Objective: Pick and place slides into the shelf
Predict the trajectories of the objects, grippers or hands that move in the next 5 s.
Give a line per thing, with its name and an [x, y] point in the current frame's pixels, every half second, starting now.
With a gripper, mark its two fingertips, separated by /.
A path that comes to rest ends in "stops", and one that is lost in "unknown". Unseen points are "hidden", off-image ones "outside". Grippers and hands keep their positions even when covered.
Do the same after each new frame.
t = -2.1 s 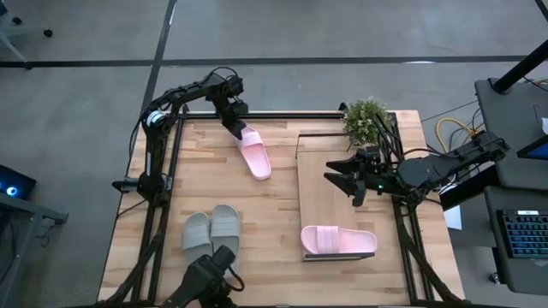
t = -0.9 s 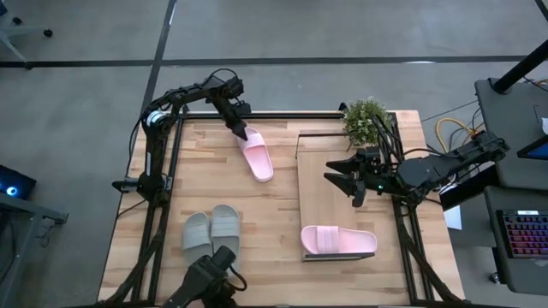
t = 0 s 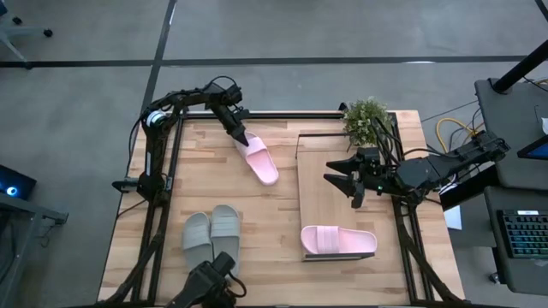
pink slide sandal: [257, 158] [256, 152] [255, 146] [255, 124] [262, 102] [279, 105] [295, 117] [299, 122] stops
robot's left gripper: [247, 145]/[247, 146] [250, 143]/[250, 143] [245, 138]/[245, 138] [239, 117]/[239, 117] [240, 95]/[240, 95] [258, 103]/[258, 103] [272, 113]/[272, 113] [278, 119]/[278, 119] stops
robot's right gripper: [325, 175]/[327, 165] [325, 175]/[327, 164] [325, 174]/[327, 163] [335, 158]/[338, 149] [335, 153]/[338, 148] [336, 138]/[337, 137] [332, 133]/[333, 132] [314, 129]/[317, 130] [308, 124]/[310, 125] stops

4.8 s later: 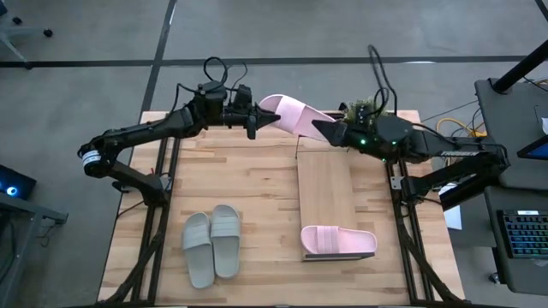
pink slide sandal: [299, 120] [301, 123] [302, 127] [302, 128] [307, 129] [317, 141] [327, 160] [337, 179] [340, 197] [340, 202] [340, 206]
robot's left gripper: [279, 115]/[279, 115] [281, 119]/[281, 119] [284, 127]/[284, 127] [285, 129]/[285, 129] [285, 129]/[285, 129] [280, 123]/[281, 129] [260, 99]/[264, 105] [246, 93]/[251, 99] [249, 95]/[254, 101] stops
robot's right gripper: [312, 122]/[317, 123] [298, 125]/[305, 125] [296, 121]/[304, 122] [295, 124]/[297, 124] [299, 126]/[299, 126] [313, 134]/[313, 134] [331, 156]/[331, 156] [334, 175]/[334, 175] [332, 195]/[332, 195] [334, 197]/[334, 197] [330, 200]/[330, 200]

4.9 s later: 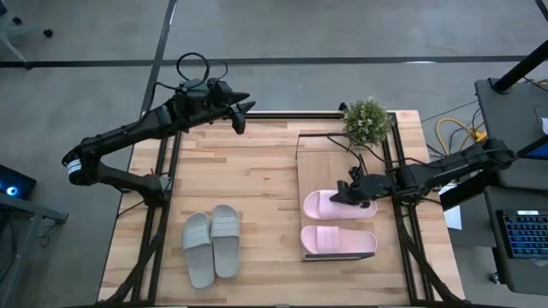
pink slide sandal: [340, 204] [338, 213] [337, 216] [337, 217] [337, 217] [336, 217] [334, 217] [333, 198] [339, 212] [331, 218] [331, 218]
robot's right gripper: [330, 200]/[330, 200] [328, 209]/[328, 209] [327, 212]/[327, 212] [327, 216]/[327, 216] [326, 213]/[326, 213] [326, 215]/[327, 215] [324, 213]/[329, 215] [327, 195]/[330, 195] [331, 208]/[336, 209] [327, 214]/[334, 215] [338, 202]/[347, 200]

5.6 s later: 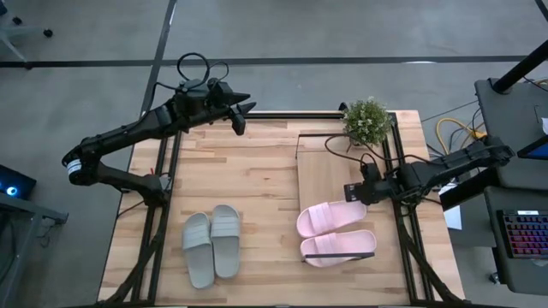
robot's left gripper: [250, 96]/[255, 102] [250, 96]/[255, 102] [250, 96]/[255, 102] [250, 96]/[255, 102] [250, 96]/[255, 103] [250, 96]/[254, 103] [249, 97]/[254, 103] [250, 97]/[254, 103] [249, 97]/[254, 103] [253, 102]/[257, 108] [253, 113]/[256, 120]
robot's right gripper: [351, 193]/[352, 193] [357, 198]/[357, 198] [357, 203]/[357, 203] [351, 196]/[351, 196] [330, 192]/[330, 192] [322, 199]/[322, 199] [321, 203]/[321, 203] [322, 206]/[322, 206] [322, 203]/[322, 203] [312, 179]/[312, 179] [357, 154]/[357, 154]

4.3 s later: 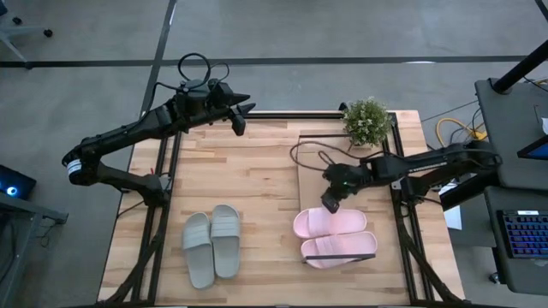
robot's left gripper: [249, 97]/[254, 103] [254, 114]/[257, 120] [252, 122]/[254, 129] [241, 149]/[242, 155] [226, 177]/[228, 181] [226, 186]/[228, 191] [225, 202]/[228, 210] [200, 218]/[203, 226] [191, 238]/[194, 247] [187, 245]/[191, 252] [186, 242]/[190, 249]
robot's right gripper: [321, 197]/[321, 197] [337, 157]/[337, 157] [359, 156]/[359, 156] [359, 157]/[358, 150] stops

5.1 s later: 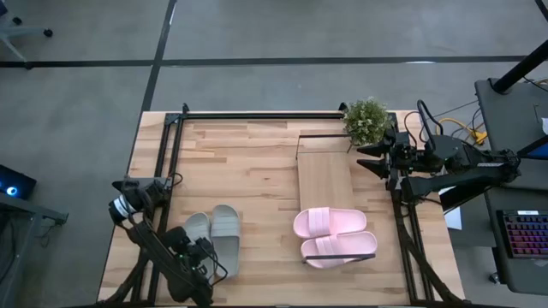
gray slide sandal: [199, 250] [198, 250] [196, 253] [196, 251] [210, 229] [226, 209] [252, 195] [267, 191] [271, 190] stops
robot's left gripper: [184, 239]/[188, 246] [183, 235]/[187, 240] [185, 238]/[186, 238] [186, 233]/[186, 233] [198, 217]/[198, 217] [225, 184]/[225, 184] [258, 170]/[258, 170] [277, 170]/[277, 170] [278, 167]/[278, 167] stops
robot's right gripper: [356, 161]/[356, 151] [356, 161]/[356, 151] [356, 161]/[356, 151] [356, 160]/[356, 151] [356, 159]/[356, 152] [355, 157]/[354, 157] [349, 158]/[347, 159] [326, 171]/[326, 173] [309, 173]/[311, 175] [297, 178]/[302, 177] [291, 182]/[296, 181]

